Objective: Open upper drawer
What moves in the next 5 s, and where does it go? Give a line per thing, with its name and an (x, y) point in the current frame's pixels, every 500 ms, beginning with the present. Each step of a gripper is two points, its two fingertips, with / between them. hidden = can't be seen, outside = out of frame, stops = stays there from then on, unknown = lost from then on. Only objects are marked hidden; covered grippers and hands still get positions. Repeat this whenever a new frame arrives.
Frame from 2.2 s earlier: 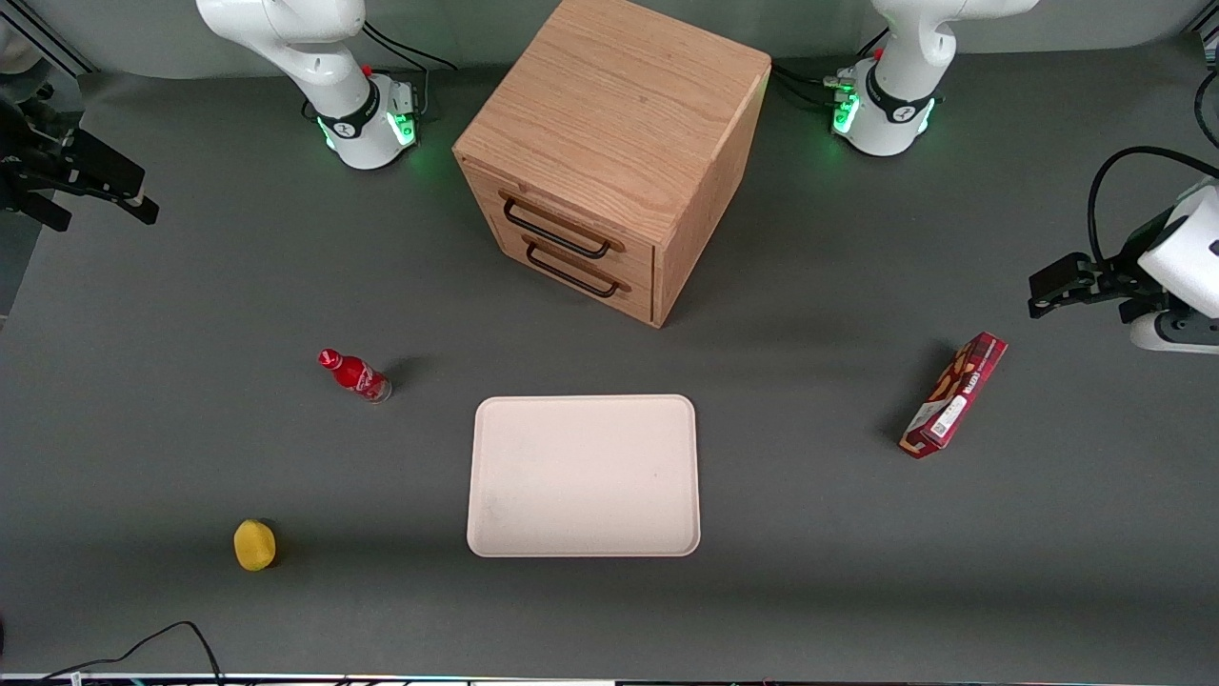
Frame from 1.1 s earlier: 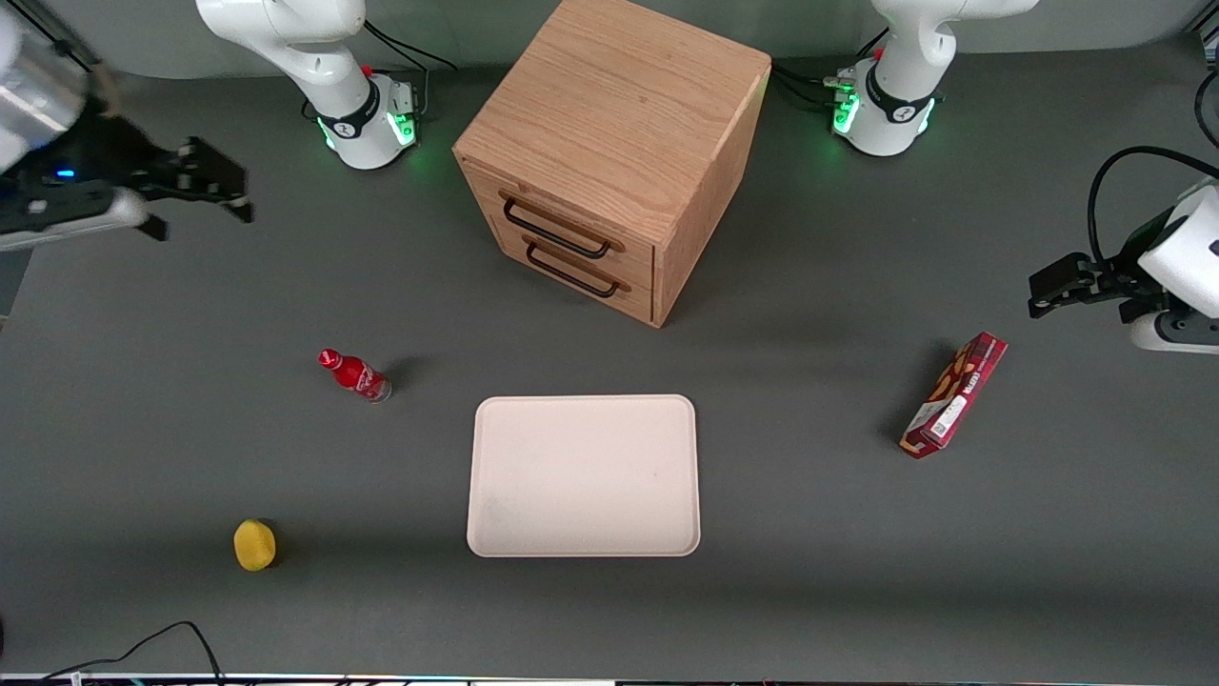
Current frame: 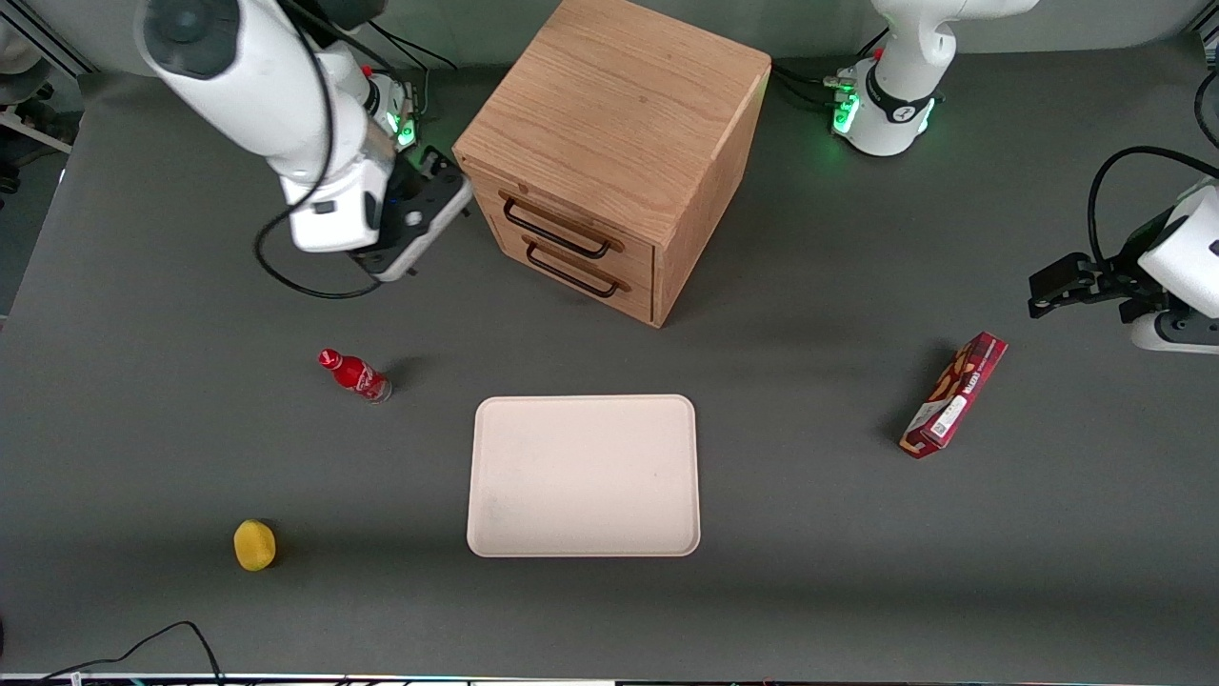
gripper: (414, 268)/(463, 214) (477, 277)/(510, 221) (507, 278)/(536, 223) (523, 274)/(549, 220) (524, 274)/(551, 221) (524, 275)/(552, 222) (525, 276)/(553, 223) (525, 285)/(554, 232) stops

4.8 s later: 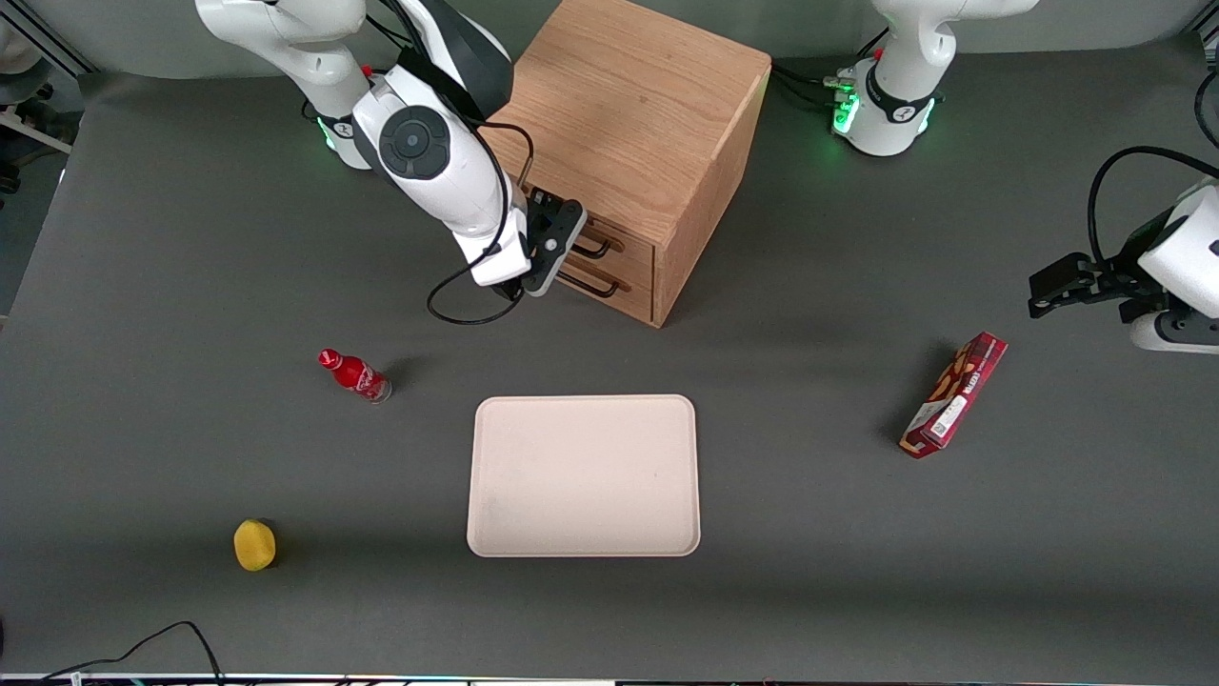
wooden upper drawer with black handle: (600, 156) (600, 156) (599, 158) (594, 169) (580, 193) (569, 212) (558, 232) (547, 246) (539, 260) (531, 271) (524, 280)
gripper: (529, 286)/(558, 235) (536, 290)/(564, 240) (536, 293)/(564, 244) (522, 314)/(553, 265) (506, 338)/(539, 289) (492, 359)/(525, 309) (477, 381)/(510, 330) (465, 400)/(499, 349) (455, 414)/(489, 363) (445, 429)/(479, 378) (437, 440)/(471, 388)

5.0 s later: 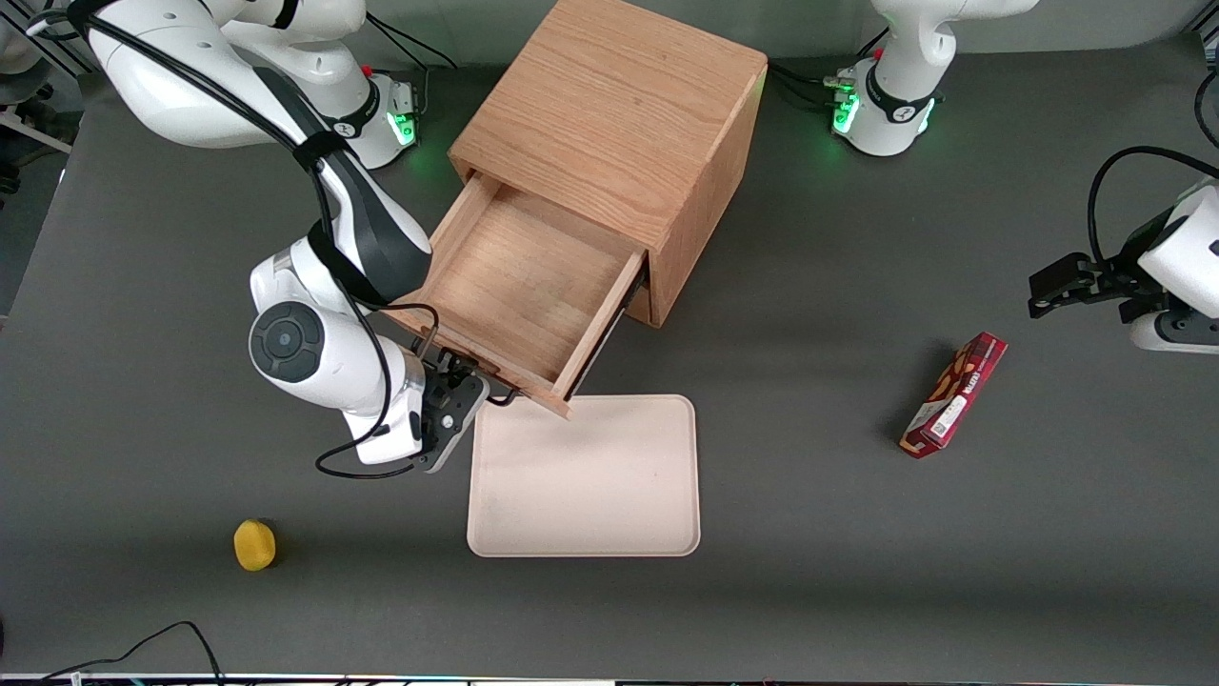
gripper: (437, 440)/(472, 388) (427, 454)/(461, 402) (426, 450)/(460, 397) (419, 444)/(452, 391) (413, 439)/(447, 385) (411, 425)/(448, 370) (347, 382)/(397, 325) (202, 325)/(272, 279) (110, 240)/(185, 213) (75, 236)/(149, 215) (110, 228)/(186, 208)

